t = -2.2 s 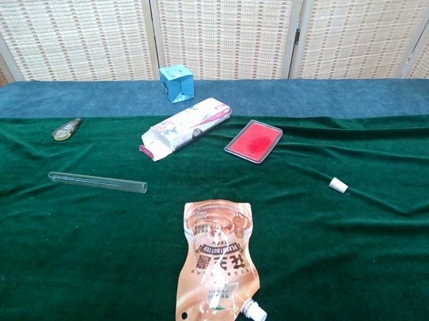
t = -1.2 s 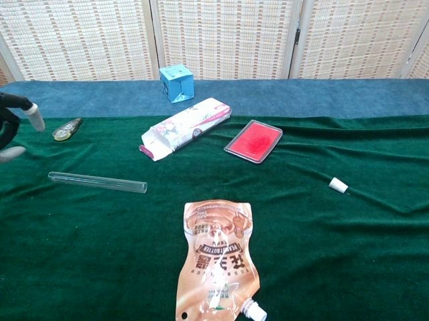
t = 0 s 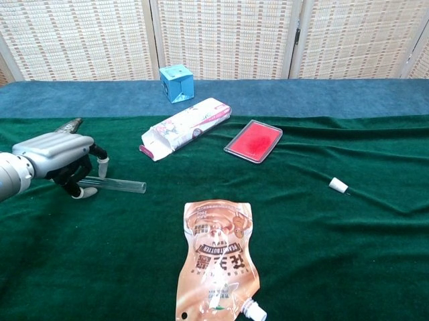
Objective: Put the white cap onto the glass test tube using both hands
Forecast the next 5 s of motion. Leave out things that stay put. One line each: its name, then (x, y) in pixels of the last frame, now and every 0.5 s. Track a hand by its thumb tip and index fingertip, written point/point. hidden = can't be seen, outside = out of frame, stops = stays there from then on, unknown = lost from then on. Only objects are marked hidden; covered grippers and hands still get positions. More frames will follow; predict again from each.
glass test tube: (97, 182) (94, 180) (85, 168) (63, 163) (62, 170) (62, 175) (62, 178) stops
white cap: (339, 185) (339, 185) (339, 185) (339, 185) (339, 185) (341, 186) (350, 187) stops
left robot hand: (96, 191)/(103, 177) (95, 186)/(99, 175) (87, 175)/(93, 163) (65, 170)/(71, 157) (63, 177)/(69, 164) (64, 182)/(70, 169) (64, 185)/(70, 172) (62, 183)/(67, 169) (61, 183)/(67, 170) (61, 184)/(67, 171) (61, 186)/(66, 173)
right robot hand: outside outside outside (391, 154)/(358, 156) (357, 167)/(331, 173) (360, 175)/(334, 180) (381, 179)/(351, 183) (388, 151)/(356, 154) (380, 164)/(353, 150) (372, 184)/(351, 155) (367, 188)/(355, 165)

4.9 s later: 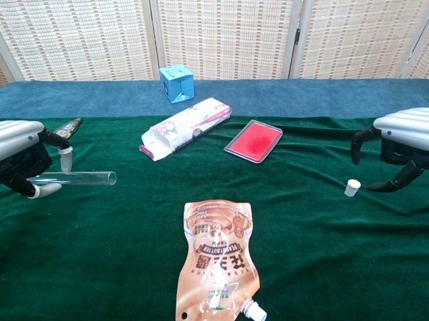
glass test tube: (60, 179) (60, 181) (60, 182) (58, 183) (64, 177) (100, 154) (141, 141) (164, 139) (166, 140) (171, 139) (168, 143)
white cap: (353, 188) (353, 188) (353, 188) (352, 188) (347, 174) (323, 114) (262, 67) (220, 65) (218, 80) (210, 86) (204, 93)
left robot hand: (61, 186)/(66, 173) (61, 189)/(67, 175) (61, 190)/(67, 176) (60, 191)/(65, 178) (65, 185)/(71, 172) (96, 162)/(102, 150) (136, 151)/(141, 138) (161, 150)/(165, 138) (162, 151)/(166, 139) (167, 152)/(171, 140) (166, 152)/(170, 141)
right robot hand: (368, 187)/(356, 163) (365, 192)/(351, 174) (358, 190)/(351, 179) (356, 192)/(349, 182) (350, 178)/(344, 168) (329, 117)/(322, 105) (270, 69)/(261, 57) (227, 67)/(219, 54) (223, 82)/(217, 70) (217, 87)/(210, 75) (208, 95)/(202, 82)

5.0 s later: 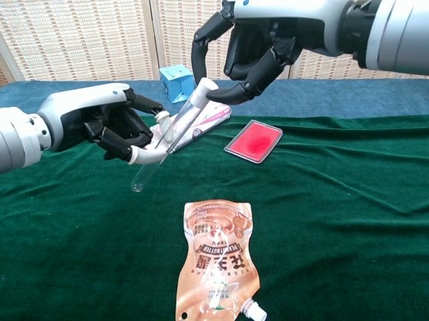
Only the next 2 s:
glass test tube: (168, 143) (162, 147) (142, 157) (121, 175) (123, 184)
white cap: (204, 93) (203, 104) (193, 132) (177, 172) (177, 185)
left robot hand: (166, 152)/(170, 141) (162, 155)/(165, 143) (143, 165)/(147, 153) (126, 180)/(130, 169) (128, 190)/(131, 180)
right robot hand: (208, 95)/(202, 82) (208, 106)/(202, 94) (239, 92)/(204, 67) (304, 81)/(266, 52) (343, 89)/(307, 60)

